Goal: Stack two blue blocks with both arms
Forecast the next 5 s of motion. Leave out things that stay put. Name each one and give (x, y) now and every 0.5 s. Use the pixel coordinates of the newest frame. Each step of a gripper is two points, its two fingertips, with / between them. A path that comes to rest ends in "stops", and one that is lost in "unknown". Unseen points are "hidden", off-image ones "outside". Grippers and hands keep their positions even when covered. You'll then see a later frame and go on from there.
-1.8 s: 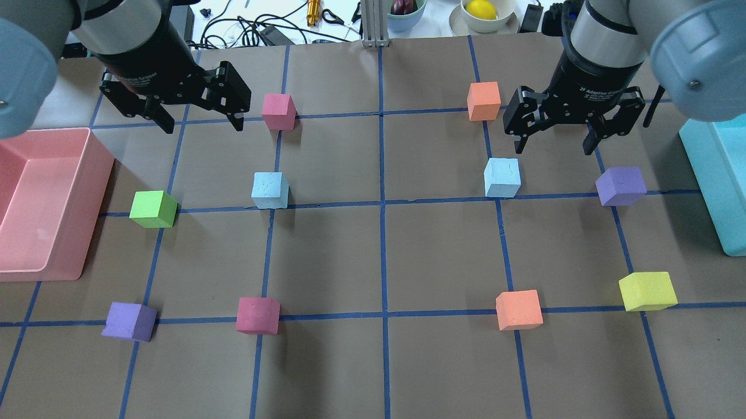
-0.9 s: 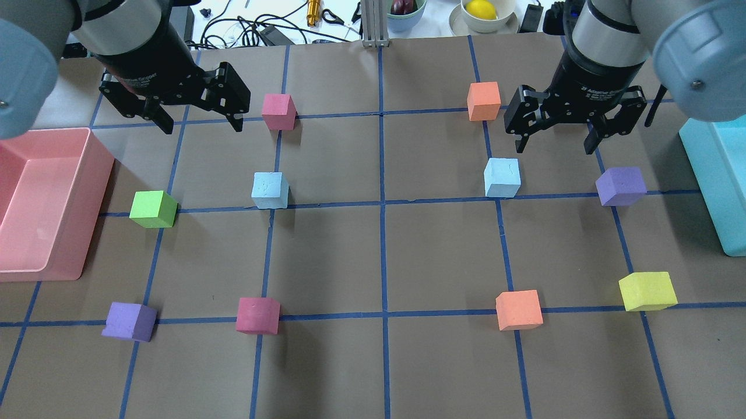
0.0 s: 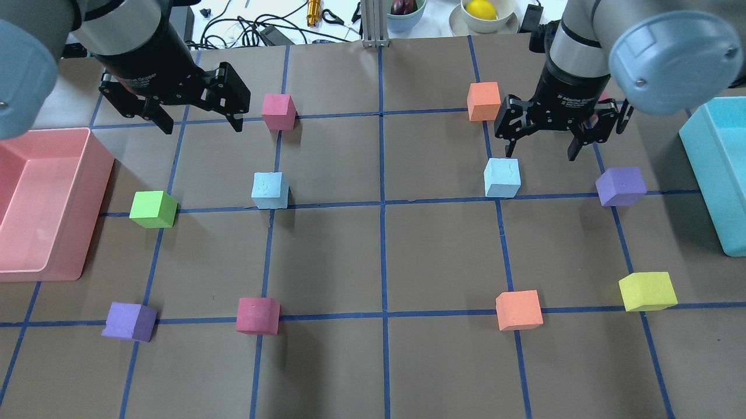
light blue block: (501, 178) (501, 178) (501, 178) (503, 178) (503, 176) (472, 186) (409, 225) (377, 254) stops
robot's left gripper: (174, 129)/(238, 126) (174, 129)/(238, 126) (174, 129)/(238, 126) (174, 129)/(238, 126) (174, 129)/(238, 126) (174, 129)/(238, 126) (174, 129)/(238, 126) (175, 129)/(238, 126) (184, 117)/(243, 113) (211, 118)/(261, 114) (232, 146)/(276, 145)
robot's right gripper: (511, 153)/(568, 156) (492, 143)/(538, 143) (488, 155)/(530, 154) (485, 167)/(526, 166) (492, 171)/(516, 171) (467, 176)/(490, 177) (387, 222)/(411, 224) (367, 247)/(390, 249) (367, 251)/(390, 253) (368, 251)/(391, 252) (361, 245)/(399, 249)

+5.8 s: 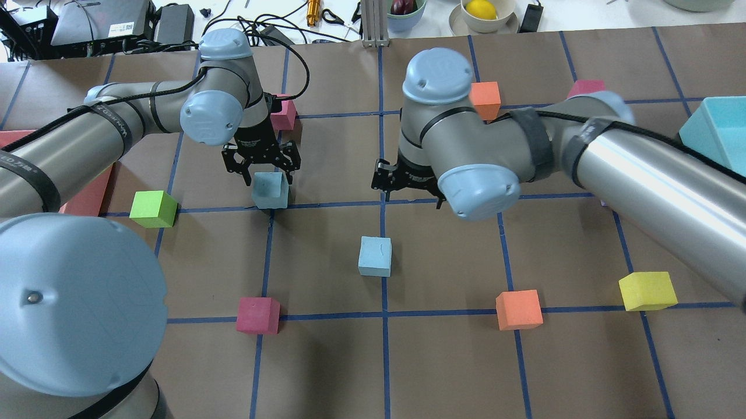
light blue block: (270, 190) (289, 186) (308, 182) (329, 182) (368, 221) (374, 242) stops
robot's left gripper: (250, 183)/(288, 181) (258, 188)/(283, 186) (269, 174)/(292, 173) (318, 178)/(343, 178) (357, 221)/(383, 222) (362, 238)/(388, 239) (362, 241)/(388, 241) (355, 241)/(394, 241) (349, 218)/(397, 218) (313, 164)/(371, 158) (287, 145)/(351, 139)
robot's right gripper: (393, 197)/(439, 204) (445, 179)/(497, 184) (481, 173)/(537, 175) (500, 158)/(559, 159) (508, 153)/(568, 155) (508, 156)/(569, 157) (512, 155)/(574, 157) (523, 153)/(587, 153) (525, 153)/(590, 152) (524, 152)/(588, 151) (519, 152)/(583, 151)

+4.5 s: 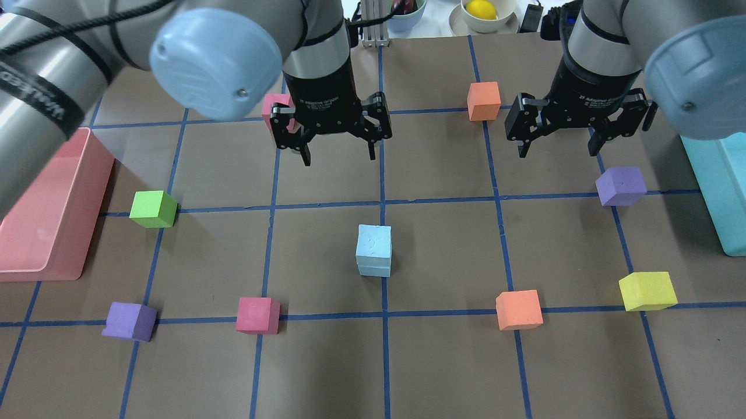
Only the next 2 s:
robot's left gripper: (311, 163)/(370, 157) (286, 144)/(350, 138) (219, 103)/(281, 101) (177, 112)/(238, 107) (176, 121)/(237, 116)

